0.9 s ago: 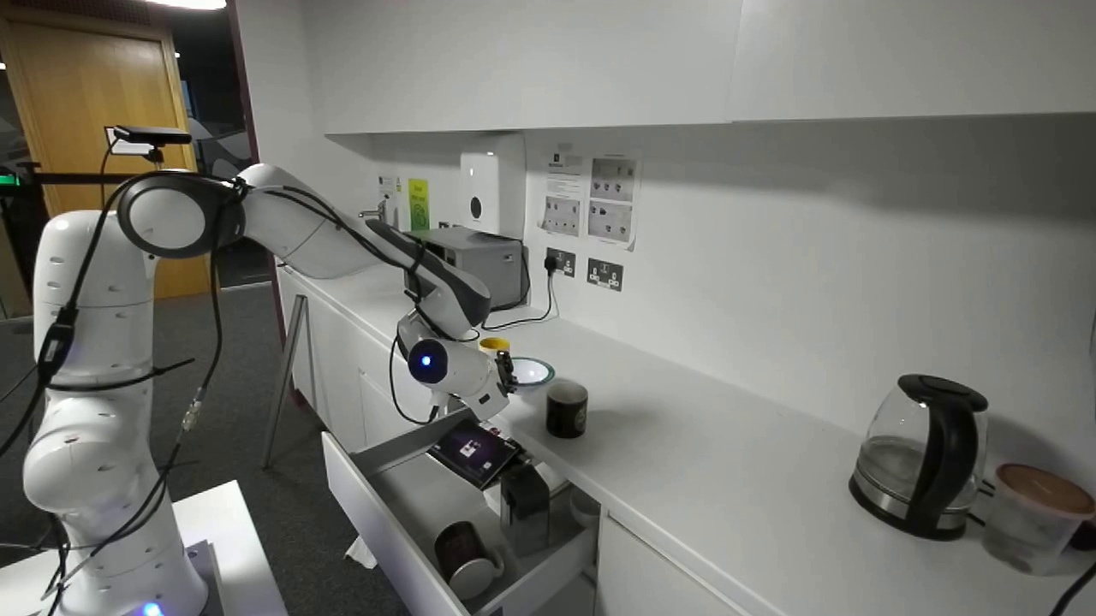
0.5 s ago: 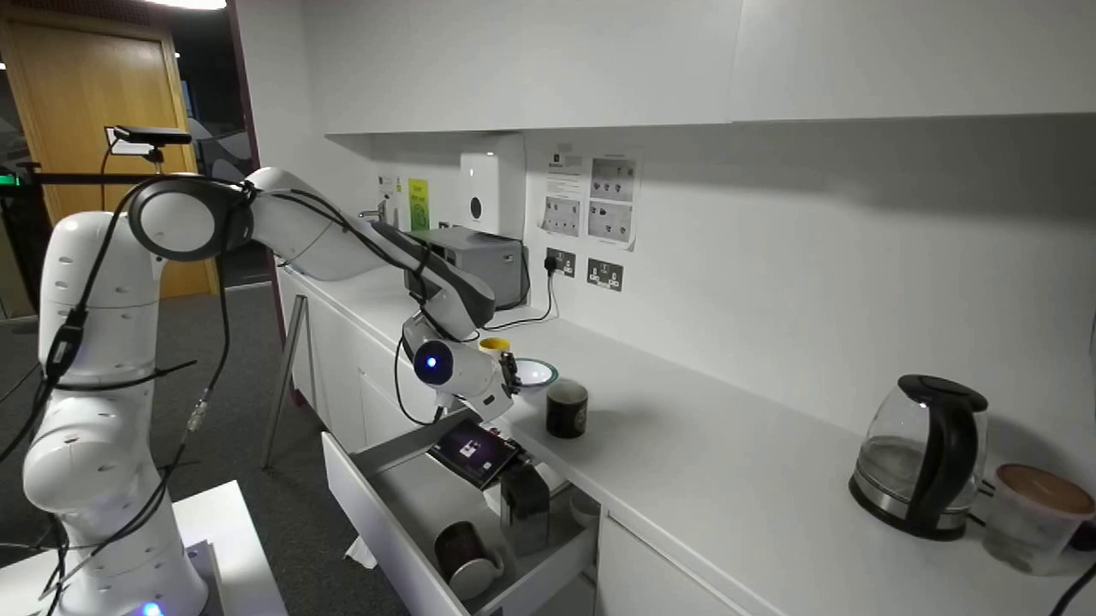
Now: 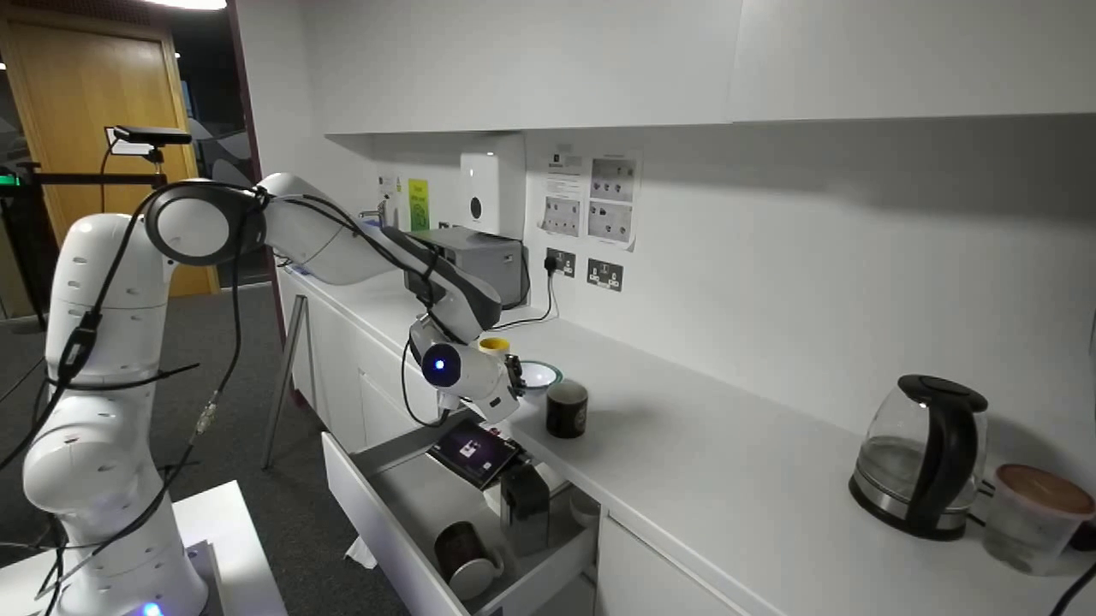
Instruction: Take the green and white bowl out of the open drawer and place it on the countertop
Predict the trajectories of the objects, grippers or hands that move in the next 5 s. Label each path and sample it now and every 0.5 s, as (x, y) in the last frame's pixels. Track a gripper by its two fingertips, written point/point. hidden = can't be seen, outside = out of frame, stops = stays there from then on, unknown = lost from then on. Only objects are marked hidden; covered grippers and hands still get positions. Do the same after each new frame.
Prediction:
gripper: (521, 394)/(522, 388) (525, 397)/(526, 391) (528, 399)/(529, 393) (526, 409)/(531, 388) (524, 415)/(532, 379) (523, 415)/(531, 379) (511, 422)/(520, 385) (484, 443)/(488, 403) (450, 467)/(445, 428) (424, 494)/(406, 461) (427, 497)/(404, 468)

